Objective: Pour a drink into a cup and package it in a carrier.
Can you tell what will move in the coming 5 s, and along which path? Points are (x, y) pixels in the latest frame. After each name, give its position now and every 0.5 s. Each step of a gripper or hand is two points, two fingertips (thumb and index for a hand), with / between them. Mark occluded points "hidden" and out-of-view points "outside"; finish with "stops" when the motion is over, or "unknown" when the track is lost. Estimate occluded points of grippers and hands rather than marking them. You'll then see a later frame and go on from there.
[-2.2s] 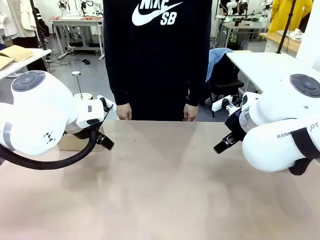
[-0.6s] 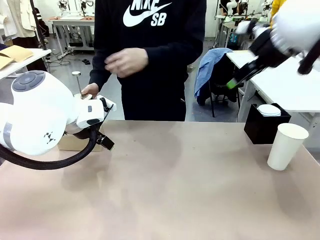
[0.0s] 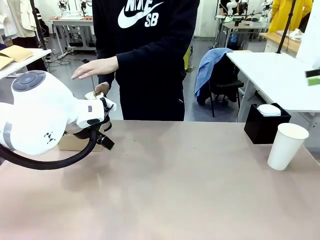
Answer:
glass French press: (98, 111) (99, 111) (99, 111) (99, 111) (99, 111) (99, 111) (99, 111) (99, 111) (96, 101) (92, 87) (92, 77)
hand on the left: (96, 92)/(101, 97) (97, 91)/(102, 97) (97, 91)/(102, 97) (97, 91)/(102, 97) (98, 91)/(102, 97) (98, 92)/(102, 97) (98, 92)/(102, 97) outside outside (94, 70)/(99, 75) outside
hand on the right: (86, 73)/(71, 78) (86, 77)/(71, 82) (88, 81)/(72, 86) (89, 85)/(74, 90) (90, 87)/(74, 91) (89, 89)/(73, 93) (90, 92)/(75, 97) (91, 93)/(76, 98) (91, 82)/(77, 85) (90, 65)/(76, 65) (90, 55)/(76, 53)
robot's right gripper: (309, 77)/(311, 83) outside (316, 121)/outside (315, 123)/outside (305, 128)/(309, 139) (299, 136)/(303, 147) (292, 137)/(295, 148) (286, 141)/(291, 153) (276, 144)/(282, 156) (268, 144)/(273, 154) (268, 145)/(272, 154)

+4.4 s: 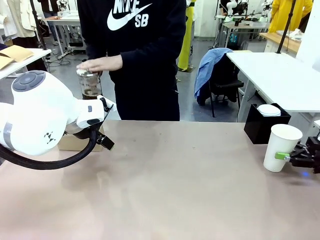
glass French press: (91, 89) (92, 79) (99, 71) (117, 66) (133, 63) (148, 66) (162, 74) (174, 80) (176, 82) stops
white paper cup: (282, 148) (281, 148) (269, 138) (239, 113) (206, 105) (194, 105) (193, 107) stops
hand on the left: (94, 70)/(99, 75) outside outside (111, 47)/(110, 54) (124, 43)/(123, 52) (142, 45)/(140, 56) (159, 51)/(157, 62) (176, 57)/(172, 68) (185, 60)/(180, 69) (189, 61)/(183, 70) (190, 61)/(185, 70)
hand on the right: (90, 67)/(77, 67) (90, 57)/(76, 55) (99, 48)/(85, 46) (121, 41)/(108, 39) (141, 39)/(129, 35) (156, 43)/(150, 41) (167, 50)/(169, 51) (178, 56)/(186, 61) (184, 60)/(194, 67) (186, 62)/(196, 70) (187, 62)/(197, 70)
robot's right gripper: (270, 143)/(275, 155) (268, 145)/(272, 154) (267, 142)/(271, 152) (238, 112)/(236, 119) (193, 99)/(188, 104) (188, 106)/(183, 111) stops

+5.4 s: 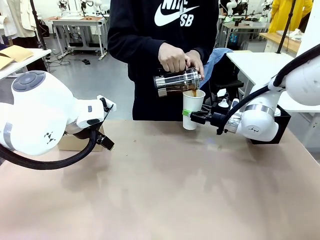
glass French press: (178, 82) (175, 85) (143, 91) (101, 105) (90, 112) stops
white plastic lid: (269, 110) (269, 110) (269, 110) (269, 110) (269, 110) (269, 110) (269, 110) (269, 110) (242, 98) (200, 84) (194, 92)
hand on the left: (190, 61)/(185, 70) (174, 61)/(171, 73) (137, 67)/(135, 80) (102, 83)/(103, 90) (96, 93)/(99, 98) (104, 103)/(105, 108) (129, 119)/(125, 123) (151, 117)/(147, 121) (170, 109)/(168, 119) (181, 100)/(181, 119) (182, 100)/(183, 119)
hand on the right: (186, 61)/(197, 70) (179, 61)/(186, 64) (150, 65)/(140, 67) (107, 82)/(93, 84) (102, 90)/(90, 92) (134, 88)/(132, 94) outside (253, 97)/(261, 103) (237, 93)/(245, 99) (194, 79)/(197, 87) (182, 85)/(187, 96)

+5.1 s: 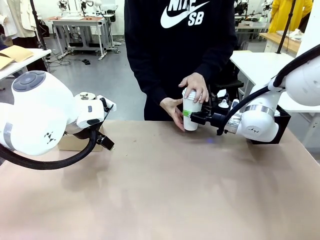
glass French press: (89, 113) (89, 113) (89, 113) (89, 113) (89, 113) (95, 108) (102, 101) (123, 94) (177, 86) (209, 67) (230, 54)
white paper cup: (192, 110) (192, 110) (193, 110) (193, 109) (193, 109) (195, 96) (198, 78) (201, 58) (209, 54) stops
white plastic lid: (193, 94) (194, 94) (194, 94) (194, 94) (194, 94) (197, 77) (200, 57) (203, 32) (212, 25) stops
hand on the left: (182, 101)/(183, 119) (182, 101)/(184, 119) (174, 104)/(175, 120) (134, 116)/(133, 121) (95, 96)/(98, 102) (95, 87)/(99, 94) (104, 81)/(108, 89) (119, 71)/(122, 79) (165, 71)/(167, 83) (195, 53)/(197, 61) outside
hand on the right: (179, 86)/(185, 98) (179, 88)/(188, 96) (183, 93)/(194, 98) (203, 109)/(206, 113) outside outside (204, 118)/(205, 121) (202, 116)/(203, 121) outside outside outside
robot's right gripper: (188, 108)/(183, 112) (189, 108)/(183, 113) (189, 108)/(183, 112) (189, 107)/(183, 112) (189, 107)/(183, 112) (189, 107)/(183, 112) (192, 82)/(187, 86) (193, 55)/(189, 58) (199, 53)/(196, 55) stops

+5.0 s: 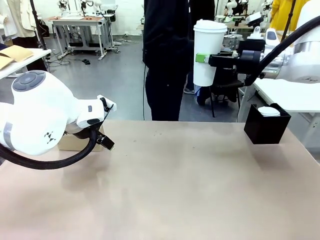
cardboard cup carrier: (79, 131) (79, 131) (79, 131) (79, 131) (79, 131) (79, 131) (79, 130) (84, 129) (101, 120) (137, 140) (157, 162)
white lidded paper cup: hidden (63, 125) (63, 125) (63, 125) (63, 125) (63, 125) (64, 124) (68, 122) (83, 112) (118, 132) (139, 154)
hand on the right: outside outside outside outside outside outside outside outside (215, 91)/(218, 94) (226, 90)/(230, 92) (228, 92)/(231, 94)
robot's left gripper: (113, 149)/(96, 137) (102, 120)/(82, 111) (81, 90)/(56, 85) (83, 99)/(60, 96) (81, 104)/(65, 103) (76, 105)/(72, 104) (73, 104)/(73, 104) (74, 100)/(73, 100) (88, 84)/(87, 84) (133, 104)/(133, 105) (157, 133)/(157, 133)

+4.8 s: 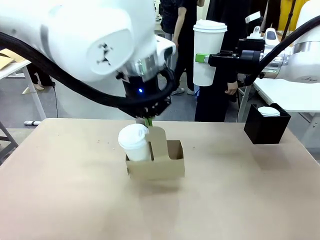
white paper cup: (207, 55) (207, 55) (207, 55) (203, 68) (198, 80) (189, 100) (186, 109) (183, 118) (182, 130) (177, 143) (176, 152)
white plastic lid: (210, 26) (210, 26) (210, 26) (205, 40) (200, 53) (190, 77) (187, 87) (185, 95) (183, 107) (178, 122) (177, 134)
cardboard cup carrier: (155, 157) (159, 170) stops
white lidded paper cup: (137, 149) (143, 162) stops
hand on the left: outside outside outside outside outside (190, 75)/(186, 79) (172, 75)/(169, 78) (149, 76)/(147, 77) (147, 78)/(145, 80) (145, 84)/(142, 86) (134, 94)/(132, 96)
hand on the right: (226, 92)/(230, 94) (230, 91)/(234, 94) (235, 94)/(239, 96) outside outside (228, 73)/(230, 76) (211, 75)/(212, 79) (193, 76)/(194, 79) (187, 82)/(189, 84) (187, 90)/(188, 93) (185, 91)/(186, 94)
robot's left gripper: (152, 124)/(151, 124) (161, 141)/(161, 141) (162, 140)/(162, 140) (172, 136)/(153, 136) (170, 111)/(142, 110) (122, 114)/(106, 101) (115, 123)/(102, 107) (103, 130)/(92, 114) (87, 131)/(79, 115) stops
robot's right gripper: (198, 54)/(195, 56) (198, 54)/(195, 56) (198, 54)/(195, 56) (198, 54)/(195, 56) (190, 71)/(191, 74) (176, 100)/(183, 108) (173, 109)/(180, 117) (169, 117)/(177, 126) (166, 128)/(176, 139) (161, 141)/(172, 152) (161, 152)/(173, 163)

